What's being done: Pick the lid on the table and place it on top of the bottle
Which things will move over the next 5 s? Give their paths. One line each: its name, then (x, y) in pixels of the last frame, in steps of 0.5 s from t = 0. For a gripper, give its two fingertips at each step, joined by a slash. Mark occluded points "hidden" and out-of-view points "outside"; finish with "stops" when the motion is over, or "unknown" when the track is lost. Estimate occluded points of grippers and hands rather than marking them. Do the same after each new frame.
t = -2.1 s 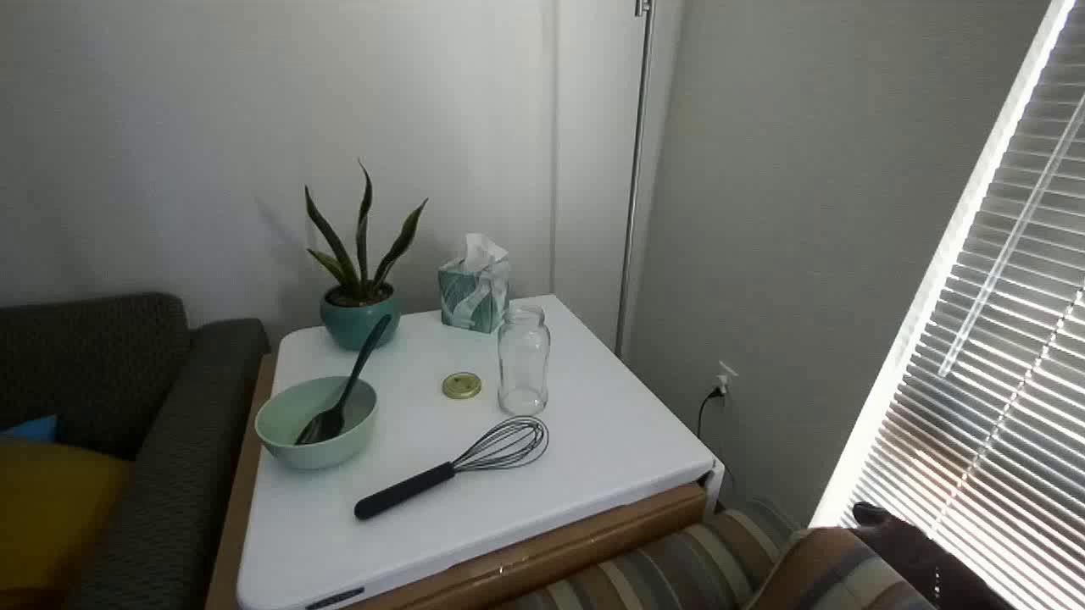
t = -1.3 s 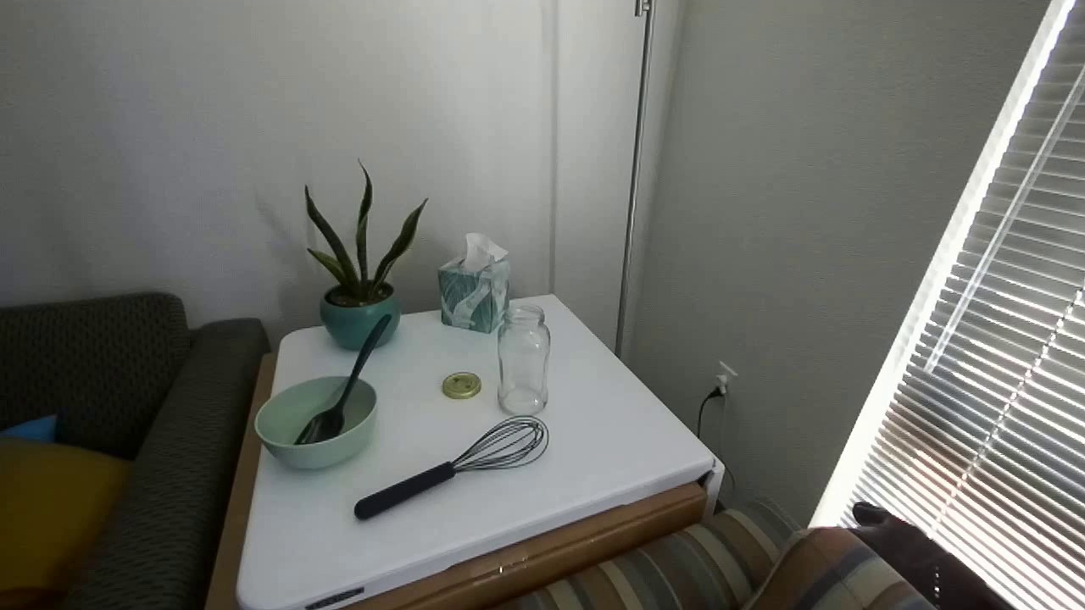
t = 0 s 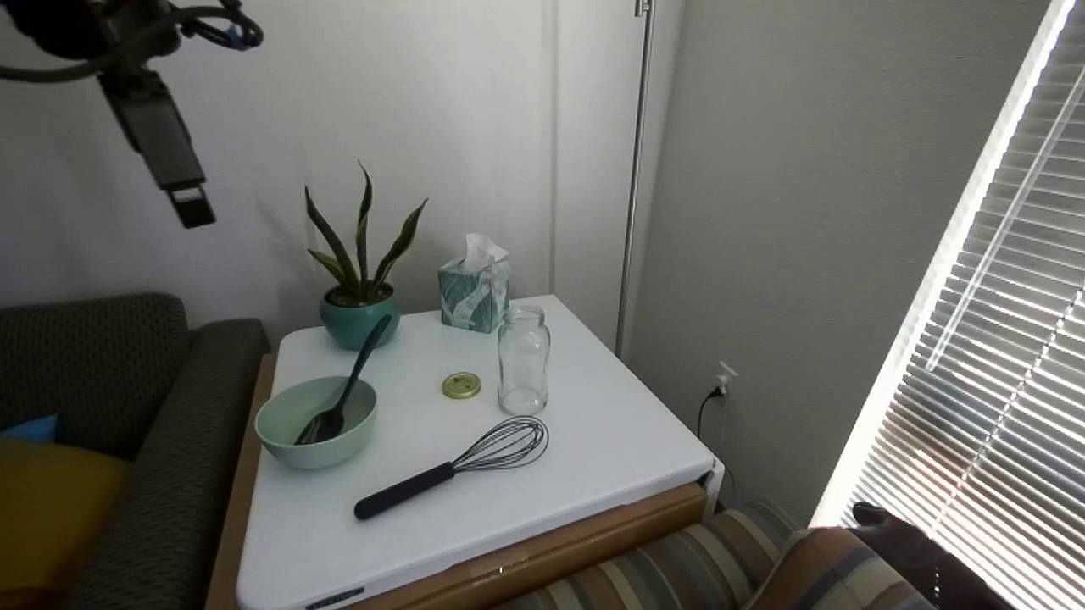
gripper: (205, 217)/(177, 173) (320, 233)/(298, 186) (377, 246)/(357, 200) (386, 251)/(369, 205) (350, 262)/(328, 223) (399, 268)/(364, 247) (448, 314)/(419, 287) (459, 316)/(432, 287) (465, 337)/(437, 310) (477, 349)/(455, 322) (481, 370)/(467, 341)

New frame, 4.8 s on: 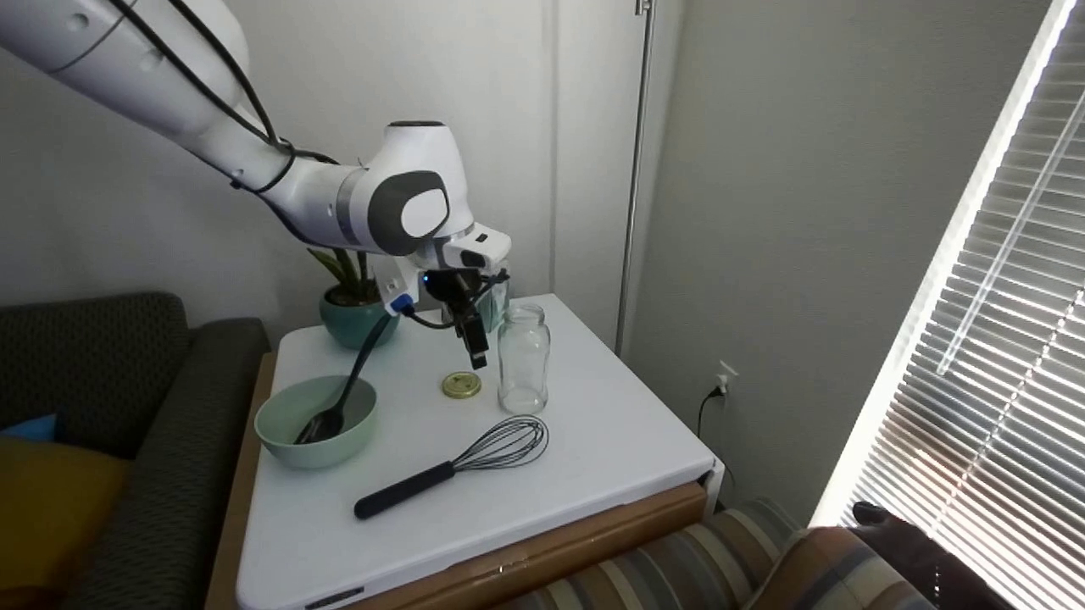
gripper: (480, 363)/(463, 335) (484, 368)/(472, 338) (487, 365)/(474, 336) (468, 363)/(447, 337) (465, 376)/(438, 353) (473, 380)/(445, 359) (485, 380)/(459, 360) (493, 382)/(468, 361) (488, 396)/(463, 374) (485, 396)/(461, 374) (476, 389)/(459, 373)

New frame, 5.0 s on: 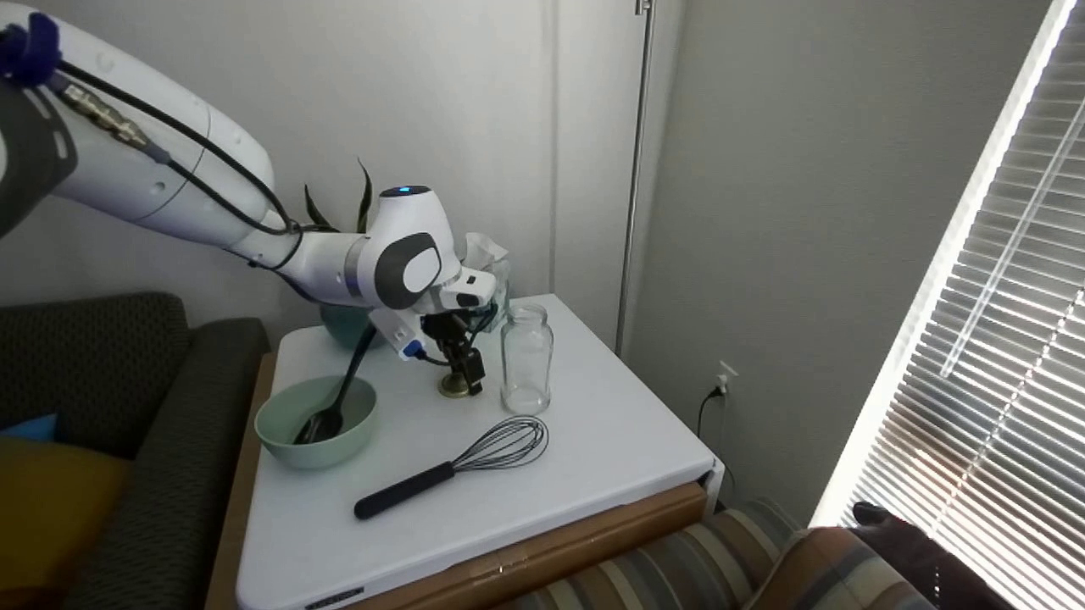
gold metal lid: (456, 385) (453, 368) (450, 352) (452, 323) (456, 271) (464, 218) (481, 203) (477, 205) (482, 211) (500, 222) (532, 231)
gripper: (476, 389)/(459, 373) (470, 388)/(454, 371) (466, 360)/(449, 345) (469, 327)/(450, 315) (474, 272)/(454, 263) (484, 216)/(463, 208) (503, 207)/(482, 197) (499, 207)/(478, 198) (499, 212)/(478, 202) (513, 224)/(492, 215) (557, 231)/(542, 219)

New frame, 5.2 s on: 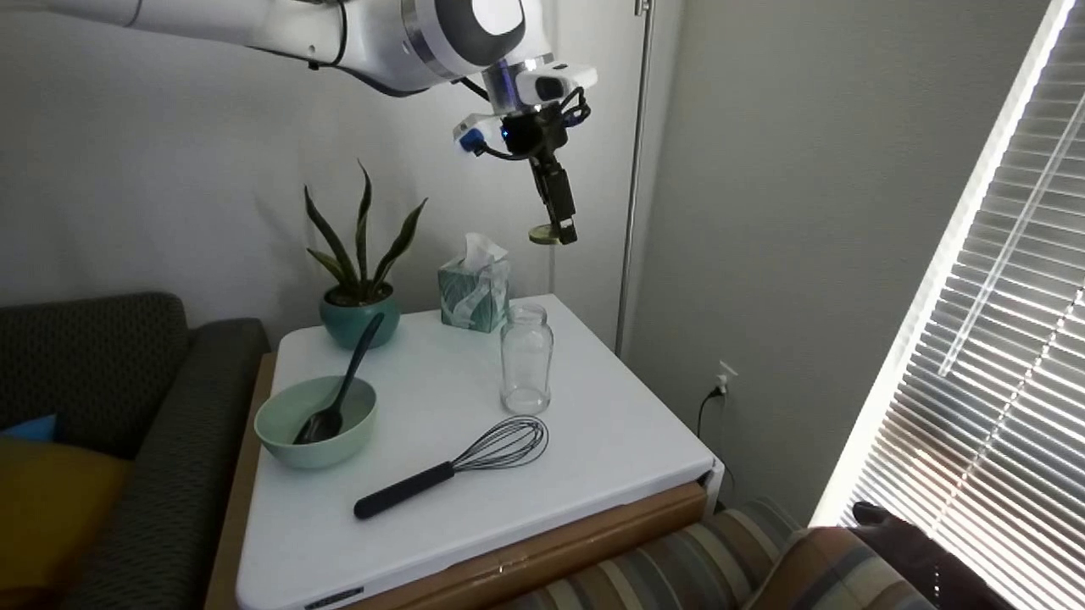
gold metal lid: (549, 234) (543, 256) (527, 278) (525, 284) (529, 296) (524, 305) stops
gripper: (570, 239)/(559, 226) (559, 264)/(558, 250) (540, 288)/(543, 274) (533, 294)/(541, 278) (539, 309)/(548, 292) (530, 316)/(540, 298) (530, 314)/(540, 296) (531, 316)/(541, 297) stops

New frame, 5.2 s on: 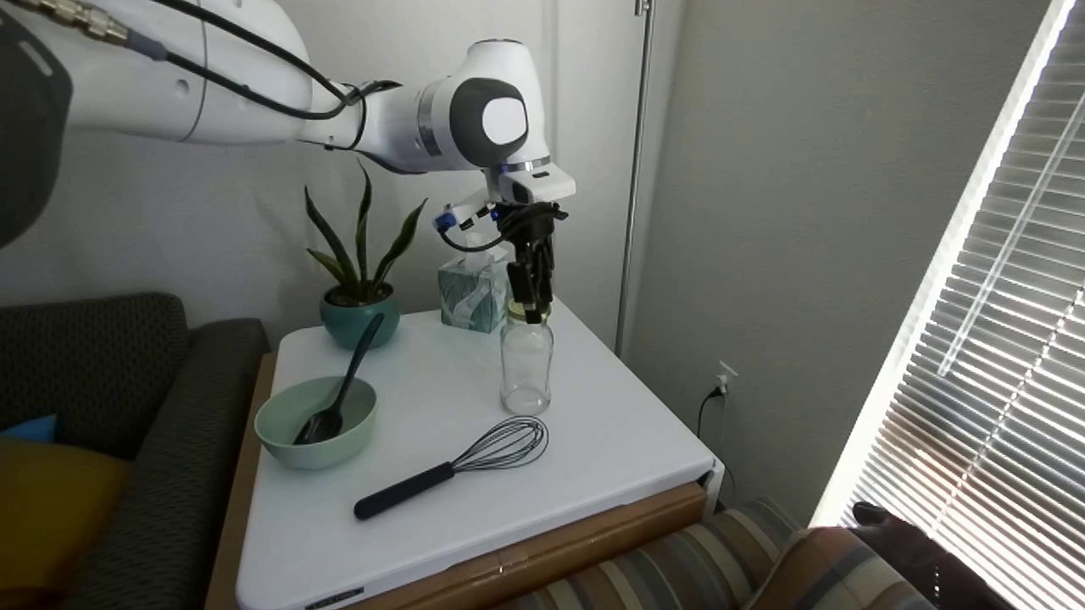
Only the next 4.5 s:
gripper: (537, 321)/(545, 302) (537, 327)/(546, 309) (536, 329)/(545, 311) (533, 327)/(541, 310) (545, 328)/(551, 313) (546, 332)/(553, 317) (538, 332)/(546, 318) (537, 333)/(546, 318) (525, 329)/(538, 311) (547, 272)/(554, 260)

